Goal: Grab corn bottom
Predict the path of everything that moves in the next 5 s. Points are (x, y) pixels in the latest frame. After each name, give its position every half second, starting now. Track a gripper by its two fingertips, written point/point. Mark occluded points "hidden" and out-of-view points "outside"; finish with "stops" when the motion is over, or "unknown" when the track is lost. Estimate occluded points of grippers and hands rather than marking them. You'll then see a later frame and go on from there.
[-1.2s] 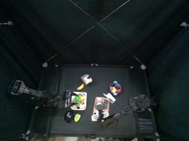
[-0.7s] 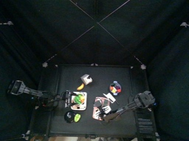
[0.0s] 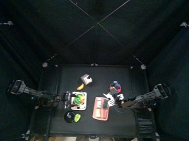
left gripper: (78, 105)/(78, 97) (77, 101)/(79, 94) (74, 100)/(80, 96) (76, 103)/(80, 98) (80, 102)/(81, 96) (82, 102)/(83, 96) (82, 102)/(84, 95) (83, 102)/(83, 95) (82, 102)/(83, 95) stops
right gripper: (109, 99)/(115, 94) (113, 91)/(118, 87) (114, 89)/(119, 85) (114, 89)/(119, 85) (113, 89)/(118, 85) (112, 89)/(117, 85) (112, 90)/(117, 86) (113, 90)/(117, 86) (113, 90)/(117, 86) stops

